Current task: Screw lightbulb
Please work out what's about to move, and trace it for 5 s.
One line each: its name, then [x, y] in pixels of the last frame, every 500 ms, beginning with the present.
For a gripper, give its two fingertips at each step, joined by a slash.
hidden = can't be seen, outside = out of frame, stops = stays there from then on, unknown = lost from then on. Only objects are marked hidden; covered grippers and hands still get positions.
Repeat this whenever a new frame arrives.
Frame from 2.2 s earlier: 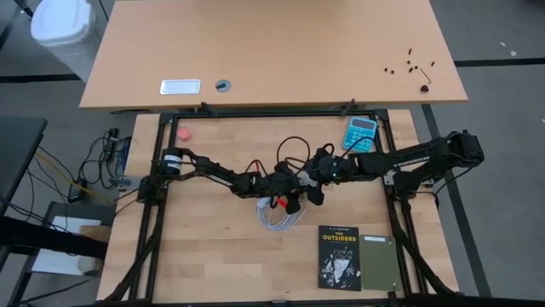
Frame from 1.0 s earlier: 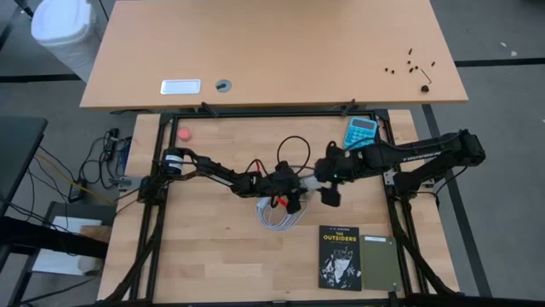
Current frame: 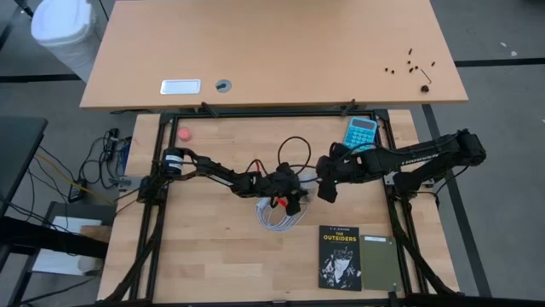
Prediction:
robot's right gripper: [316, 182]/[323, 164] [320, 187]/[327, 169] [313, 196]/[322, 180] [307, 192]/[317, 176] [302, 191]/[308, 174] [300, 192]/[303, 173] [301, 189]/[304, 173] [301, 189]/[304, 176] [306, 195]/[308, 177] [308, 195]/[309, 176] [308, 196]/[304, 177]

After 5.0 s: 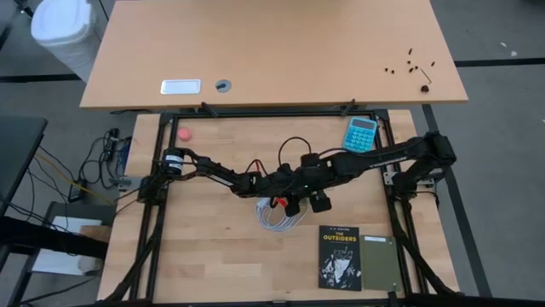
robot's right gripper: [308, 196]/[304, 177] [310, 196]/[302, 181] [310, 199]/[300, 186] [310, 203]/[300, 189] [309, 203]/[301, 189] [308, 201]/[303, 186] [305, 201]/[303, 185] [304, 201]/[303, 185] [303, 200]/[302, 184] stops

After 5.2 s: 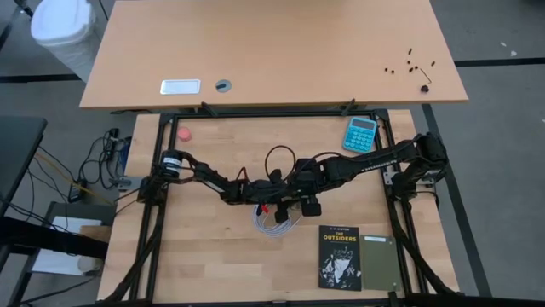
robot's right gripper: [300, 200]/[299, 185] [299, 200]/[297, 184] [298, 199]/[296, 185] [296, 198]/[293, 184] [297, 198]/[294, 184] [299, 197]/[297, 183] [296, 196]/[295, 181] [294, 194]/[297, 179] [292, 188]/[299, 175] [290, 194]/[297, 177] [290, 192]/[296, 174]

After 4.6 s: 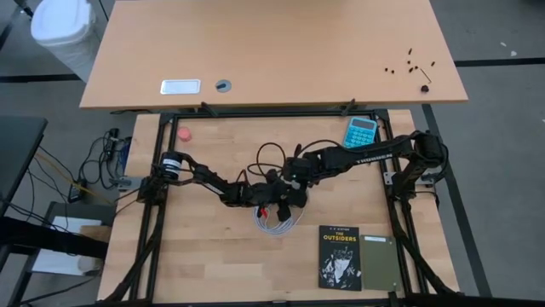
robot's right gripper: [290, 194]/[297, 177] [290, 191]/[296, 173] [298, 196]/[296, 177] [301, 198]/[293, 180] [304, 202]/[295, 186] [305, 202]/[294, 188] [304, 200]/[293, 189] [304, 201]/[293, 192] [301, 205]/[290, 195] stops

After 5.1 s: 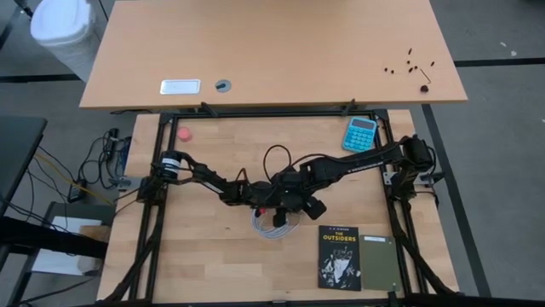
robot's right gripper: [300, 206]/[290, 194] [297, 203]/[292, 190] [293, 199]/[293, 184] [289, 196]/[296, 184] [289, 198]/[296, 183] [289, 197]/[296, 180] [290, 190]/[298, 173] [297, 190]/[300, 169] [319, 192]/[313, 172] [313, 198]/[304, 180] [308, 201]/[296, 185]

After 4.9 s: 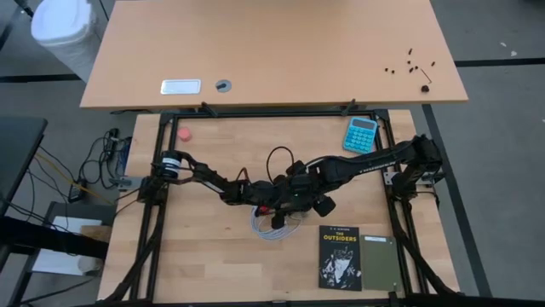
robot's right gripper: [309, 201]/[296, 185] [308, 205]/[295, 189] [306, 207]/[294, 190] [304, 210]/[292, 194] [302, 209]/[292, 196] [302, 210]/[293, 196] [303, 210]/[293, 196] [302, 211]/[293, 196] [301, 211]/[293, 199] stops

